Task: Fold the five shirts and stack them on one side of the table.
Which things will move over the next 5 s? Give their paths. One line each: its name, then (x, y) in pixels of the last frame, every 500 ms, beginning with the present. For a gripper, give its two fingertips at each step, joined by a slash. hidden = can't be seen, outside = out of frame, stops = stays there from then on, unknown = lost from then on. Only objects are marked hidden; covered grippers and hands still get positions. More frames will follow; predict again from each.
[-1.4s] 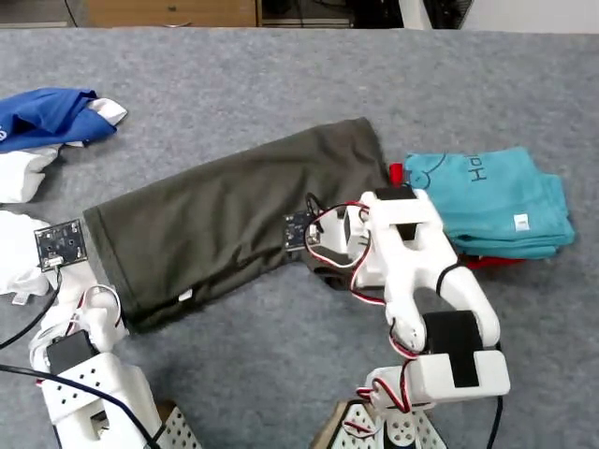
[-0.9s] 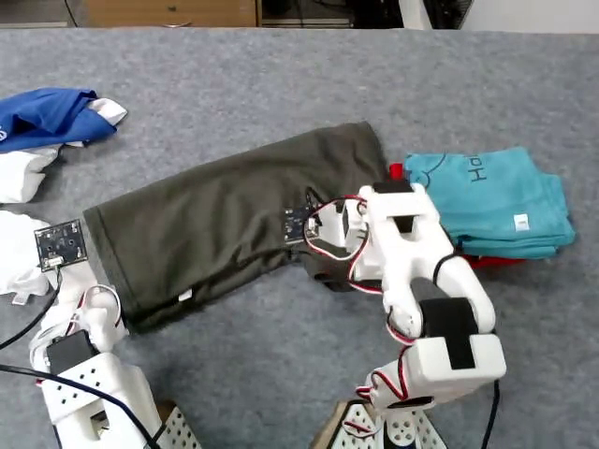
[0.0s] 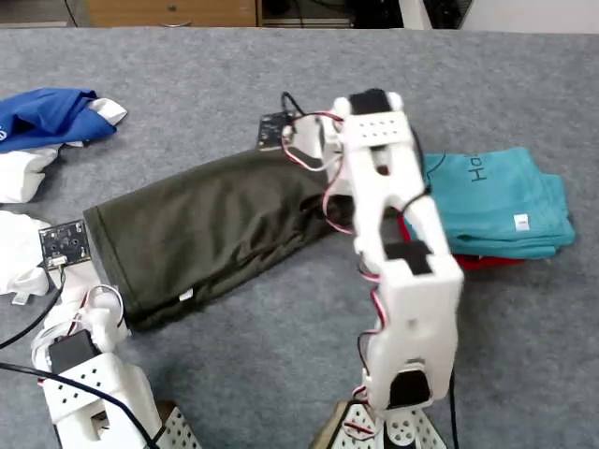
olive green shirt: (234, 221) (233, 219) (232, 218) (231, 217) (231, 217) (231, 217) (231, 217) (231, 217) (231, 216) (230, 216) (204, 223)
left gripper: (99, 295)/(110, 291) (100, 295)/(111, 291) (100, 295)/(111, 292) (100, 295)/(111, 292) (100, 295)/(111, 291) (98, 292)/(117, 287) (96, 281)/(124, 281) (94, 267)/(131, 275) (101, 260)/(124, 268) (106, 259)/(117, 265) (68, 252)/(78, 258)
right gripper: (316, 195)/(314, 204) (320, 177)/(318, 186) (323, 159)/(321, 168) (313, 158)/(312, 170) (283, 185)/(284, 201) (299, 150)/(306, 146) (347, 130)/(354, 120) (401, 117)/(407, 106) (422, 112)/(428, 101) (422, 112)/(428, 101) (438, 110)/(444, 99)

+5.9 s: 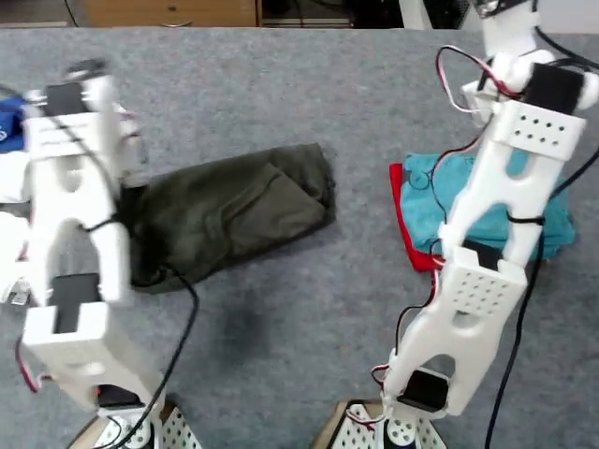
olive green shirt: (217, 215) (247, 206) (255, 203) stops
left gripper: (124, 188)/(133, 190) (253, 161)/(262, 163) (296, 161)/(306, 164) (238, 166)/(249, 169) (180, 170)/(191, 174) (130, 180)/(142, 183) (113, 208)/(124, 208) stops
right gripper: (476, 108)/(484, 97) (488, 110)/(495, 100) (488, 110)/(495, 100) (434, 111)/(442, 101) (380, 112)/(389, 101) (324, 120)/(335, 110) (261, 159)/(271, 149) (284, 143)/(294, 135) (270, 145)/(279, 138) (248, 170)/(257, 163) (274, 174)/(283, 168)

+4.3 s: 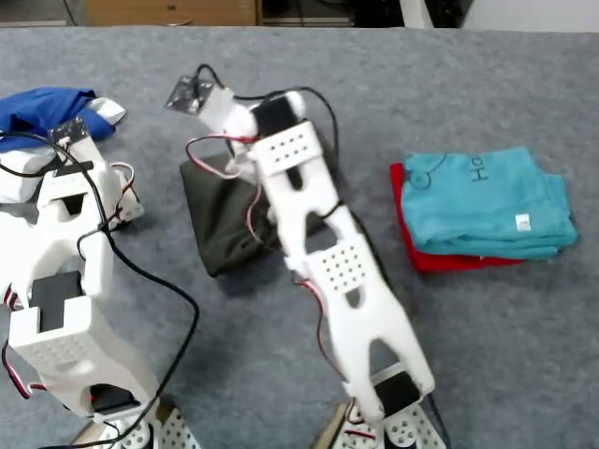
left gripper: (112, 211)/(124, 211) (112, 211)/(124, 211) (112, 211)/(124, 211) (112, 211)/(124, 211) (112, 211)/(124, 211) (115, 210)/(126, 210) (141, 200)/(152, 200) (167, 190)/(177, 191) (183, 181)/(195, 184) (164, 179)/(181, 187) (145, 177)/(168, 189)
right gripper: (238, 168)/(247, 161) (264, 173)/(273, 166) (295, 182)/(303, 178) (328, 199)/(338, 199) (293, 159)/(303, 152) (314, 203)/(324, 207) (318, 201)/(328, 204) (322, 198)/(332, 202) (326, 197)/(336, 200) (331, 202)/(341, 202) (335, 207)/(345, 203)

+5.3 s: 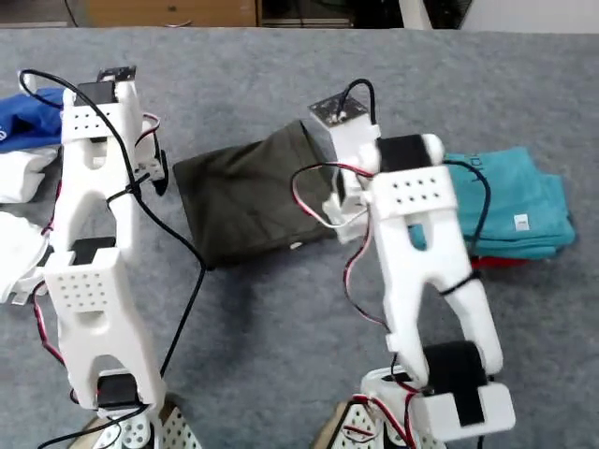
olive green shirt: (257, 195) (257, 195) (256, 195) (262, 195) (313, 179) (393, 162) (437, 175) (480, 188) (505, 198) (503, 203) (503, 203)
left gripper: (133, 176)/(160, 191) (116, 203)/(150, 221) (107, 234)/(137, 243) (101, 253)/(129, 257) (101, 254)/(129, 257) (101, 255)/(129, 257) (102, 255)/(130, 258) (102, 256)/(130, 259) stops
right gripper: (337, 210)/(348, 204) (315, 192)/(290, 195) (308, 188)/(292, 191) (312, 182)/(302, 185) (362, 162)/(352, 164) (437, 146)/(428, 146) (486, 160)/(477, 158) (535, 173)/(526, 170) (526, 196)/(516, 194) (430, 233)/(417, 235) (477, 178)/(465, 175)

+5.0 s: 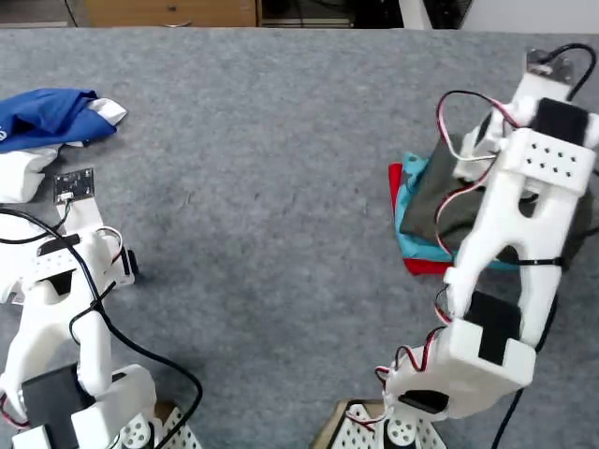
right gripper: (477, 178)/(465, 175) (469, 172)/(457, 169) (518, 152)/(505, 149) (578, 195)/(568, 190) (577, 203)/(566, 197) outside (587, 240)/(576, 234) (565, 256)/(555, 249) (551, 237)/(540, 230) (528, 241)/(517, 236) (506, 223)/(494, 218)

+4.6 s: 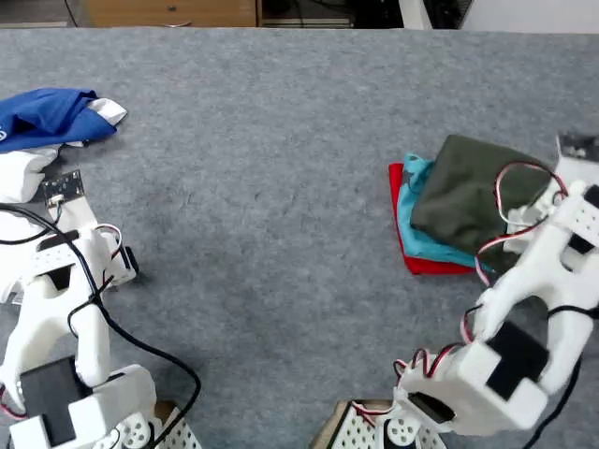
white printed shirt: (23, 201) (23, 201) (23, 201) (24, 201) (25, 201) (25, 201) (84, 214) (142, 227) (165, 239) (166, 241) (172, 231)
left gripper: (103, 256)/(131, 260) (96, 258)/(124, 260) (89, 259)/(117, 261) (68, 257)/(92, 257) (38, 253)/(54, 251) (7, 249)/(17, 245) (66, 225)/(75, 220) (124, 200)/(134, 195) (109, 234)/(130, 231) (68, 273)/(96, 272) (60, 263)/(80, 259)
right gripper: (523, 242)/(512, 237) (502, 219)/(490, 214) (480, 195)/(467, 191) (454, 184)/(441, 181) (424, 182)/(411, 181) (394, 181)/(381, 181) (360, 192)/(348, 194) (327, 203)/(315, 206) (260, 246)/(248, 252) (216, 276)/(205, 284) (241, 257)/(230, 264)

